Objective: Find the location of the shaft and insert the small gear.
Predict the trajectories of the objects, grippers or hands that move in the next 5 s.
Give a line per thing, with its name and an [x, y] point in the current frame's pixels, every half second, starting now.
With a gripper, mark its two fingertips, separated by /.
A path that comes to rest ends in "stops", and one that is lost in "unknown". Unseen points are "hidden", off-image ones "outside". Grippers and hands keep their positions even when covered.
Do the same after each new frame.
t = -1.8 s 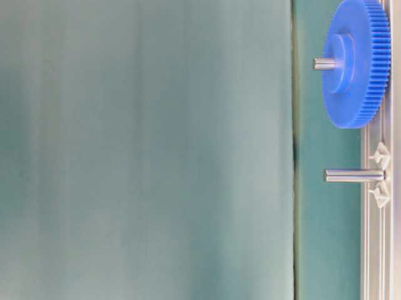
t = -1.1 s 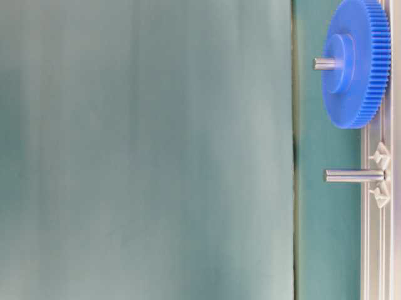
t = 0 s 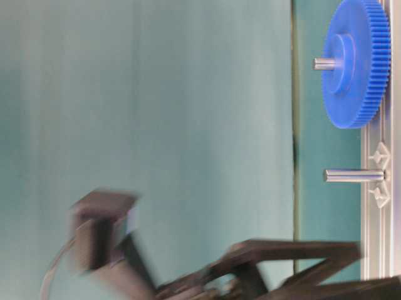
small blue gear: hidden hidden hidden hidden hidden hidden [297, 198] [311, 183] [322, 170] [323, 166] [323, 172]
black robot gripper: [360, 250]/[400, 283] [383, 234]/[400, 260] [400, 221]/[400, 242] [400, 218]/[400, 239] [400, 216]/[400, 236] [385, 212]/[386, 229] [312, 199]/[319, 211] [299, 180]/[308, 187] [310, 166]/[319, 172] [311, 161]/[321, 166] [311, 168]/[321, 175]

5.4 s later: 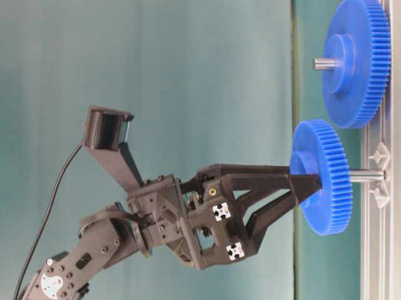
small blue gear: [322, 177] [322, 176] [322, 176] [322, 176] [322, 176] [322, 176] [341, 176] [353, 176] stops
black robot gripper: [311, 174]/[321, 182] [311, 171]/[320, 179] [311, 170]/[321, 177] [274, 165]/[285, 171] [238, 160]/[249, 165] [227, 161]/[235, 164] [275, 171]/[279, 174] [227, 174]/[230, 178] [156, 199]/[162, 205] [126, 236]/[136, 244] [146, 250]/[156, 258]

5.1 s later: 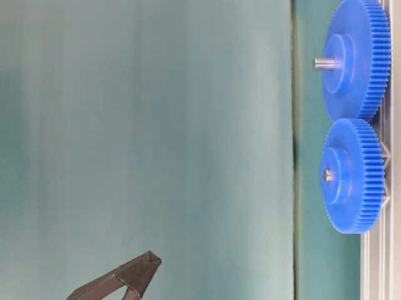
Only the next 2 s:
black robot gripper: [150, 253]/[160, 261] [155, 254]/[165, 263] [160, 255]/[170, 264] [164, 256]/[174, 266] [172, 255]/[182, 264]

